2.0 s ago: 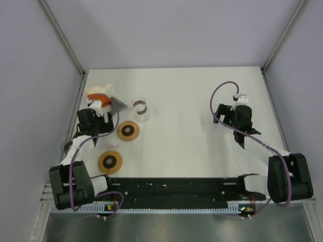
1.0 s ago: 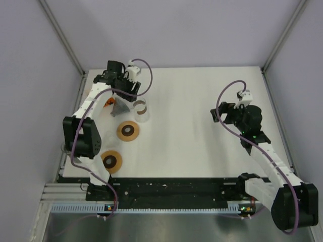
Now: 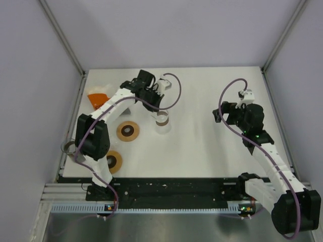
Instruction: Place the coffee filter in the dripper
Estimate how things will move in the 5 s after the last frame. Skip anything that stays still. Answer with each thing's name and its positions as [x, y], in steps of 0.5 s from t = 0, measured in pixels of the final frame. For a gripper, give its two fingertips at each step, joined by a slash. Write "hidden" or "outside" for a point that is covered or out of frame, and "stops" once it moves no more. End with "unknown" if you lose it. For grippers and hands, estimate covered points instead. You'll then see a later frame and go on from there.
glass carafe with brown band: [162, 122] [173, 126] stops
wooden ring holder: [128, 131] [128, 131] [128, 131] [128, 131] [128, 131] [128, 131] [129, 125] [130, 114] [130, 112] [139, 107] [150, 101]
robot's left gripper: [158, 111]/[158, 111] [170, 117]/[171, 118] [163, 110]/[169, 118] [126, 119]/[131, 123] [124, 126]/[127, 128] [126, 128]/[126, 128] [126, 123]/[126, 123] [126, 109]/[126, 109] [125, 109]/[125, 109] [118, 94]/[130, 98] [134, 94]/[143, 96]
robot's right gripper: [214, 111]/[230, 111] [216, 112]/[233, 112] [216, 112]/[232, 111] [214, 112]/[230, 111] [214, 112]/[230, 111] [213, 113]/[229, 112] [195, 110]/[209, 105] [150, 113]/[161, 108] [133, 110]/[134, 109] [144, 106]/[145, 105] [160, 100]/[161, 99]

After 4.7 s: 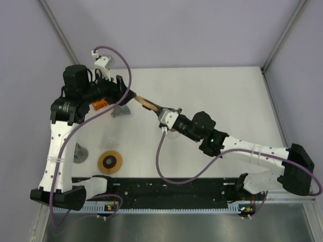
wooden ring holder: [148, 104] [151, 98] [153, 96] [152, 98] [153, 100] [162, 102] [170, 107] [174, 118] stops
robot's left gripper: [124, 89]/[135, 93] [140, 99]/[147, 99] [145, 101]/[146, 100] [144, 101]/[145, 101] [143, 101]/[144, 101] [143, 102]/[144, 102] [126, 95]/[137, 95] [123, 95]/[135, 96] [123, 95]/[134, 96] [118, 96]/[131, 97] [105, 111]/[120, 114]
robot's right gripper: [154, 106]/[155, 105] [157, 101]/[157, 100] [153, 110]/[155, 103] [156, 98]/[170, 78] [155, 100]/[169, 90] [155, 95]/[159, 92] [176, 104]/[181, 101] [178, 116]/[183, 112] [176, 118]/[182, 113] [172, 115]/[182, 107] [180, 102]/[196, 93]

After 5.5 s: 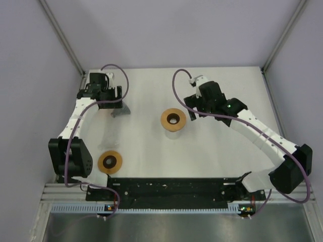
clear glass dripper cone: [110, 140] [110, 140] [110, 140] [108, 147] [119, 129] [135, 110] [154, 108] [169, 109] [173, 111] [173, 114] [173, 114]
robot's left gripper: [109, 107]/[122, 106] [106, 120]/[116, 121] [104, 137]/[110, 139] [103, 141]/[103, 141] [113, 124]/[113, 124] [130, 106]/[130, 106] [153, 103]/[153, 103] [164, 104]/[164, 104] [167, 106]/[167, 106] [166, 110]/[166, 110] [167, 112]/[167, 112]
robot's right gripper: [191, 112]/[207, 105] [197, 116]/[214, 109] [197, 118]/[215, 111] [196, 118]/[213, 111] [194, 118]/[210, 110] [161, 101]/[174, 94] [160, 102]/[168, 98] [177, 102]/[178, 102] [179, 104]/[180, 104] [178, 108]/[179, 108] [178, 109]/[179, 109]

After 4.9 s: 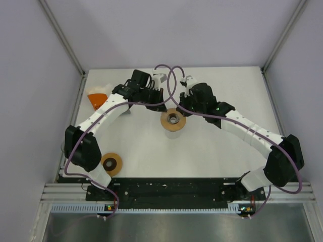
glass carafe with brown band: [173, 126] [173, 126] [173, 126] [175, 125] [185, 119] [190, 116] [192, 117] stops
wooden ring holder: [173, 119] [173, 119] [173, 119] [176, 118] [186, 111] [191, 109] [194, 109] stops
clear glass dripper cone: [173, 114] [173, 114] [173, 114] [176, 113] [186, 106] [192, 103] [195, 104] stops
orange coffee filter box: [101, 98] [101, 98] [101, 98] [101, 98] [101, 98] [101, 98] [101, 98] [101, 98] [101, 98] [101, 98] [108, 92]
white paper coffee filter: [107, 93] [107, 93] [107, 93] hidden hidden hidden [107, 93] [107, 93] [107, 93] [107, 93] [114, 86]
robot's left gripper: [167, 111]/[167, 111] [168, 111]/[168, 111] [166, 112]/[169, 113] [153, 98]/[160, 99] [131, 92]/[139, 93] [118, 93]/[127, 93] [108, 82]/[118, 81] [79, 86]/[90, 80] [84, 93]/[89, 90] [86, 96]/[87, 95] [91, 95]/[91, 95]
robot's right gripper: [178, 109]/[179, 109] [179, 109]/[179, 109] [179, 108]/[179, 108] [181, 108]/[182, 108] [197, 100]/[197, 100] [197, 104]/[202, 103] [195, 98]/[204, 96] [196, 98]/[205, 95] [197, 104]/[206, 100] stops

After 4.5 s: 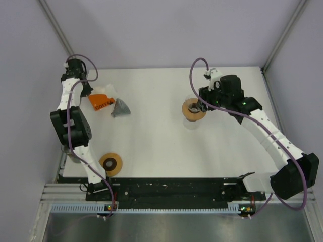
orange coffee filter box: [101, 98] [108, 91] [116, 84] [130, 87] [148, 106] [150, 112] [151, 115] [151, 115] [151, 116] [152, 117] [153, 113]
white paper coffee filter: [107, 93] [115, 86] [123, 79] [137, 82] [153, 102] [155, 108] [155, 111] [155, 111] [156, 112] [159, 114] [168, 111]
robot's left gripper: [86, 96]/[87, 96] [91, 94]/[91, 94] [97, 85]/[97, 85] [119, 79]/[119, 79] [137, 96]/[137, 96] [140, 102]/[140, 102] [141, 104]/[141, 104] stops
robot's right gripper: [197, 104]/[206, 100] [197, 105]/[206, 101] [197, 104]/[206, 100] [184, 107]/[191, 99] [165, 114]/[170, 105] [159, 122]/[162, 110] [159, 129]/[161, 118] [160, 135]/[161, 127] [161, 130]/[162, 125] [161, 122]/[161, 122] [167, 112]/[167, 112]

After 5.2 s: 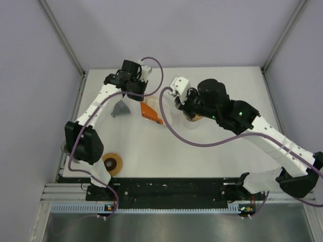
orange coffee filter box: [154, 110] [152, 100] stops
white paper coffee filter: [175, 107] [193, 99] [194, 102] stops
robot's left gripper: [143, 99]/[143, 99] [140, 91]/[140, 91] [139, 91]/[139, 91] [140, 91]/[143, 92] [138, 89]/[144, 91] [136, 81]/[144, 82] [148, 82]/[157, 83] [163, 92]/[171, 91] [168, 96]/[177, 95] [175, 101]/[182, 100] [181, 100]/[185, 99]
robot's right gripper: [176, 105]/[177, 104] [195, 94]/[195, 93] [191, 101]/[192, 100] [188, 105]/[192, 100] [184, 99]/[195, 90] [190, 94]/[191, 93] [195, 99]/[195, 99] [191, 104]/[191, 104] [191, 107]/[191, 107] stops

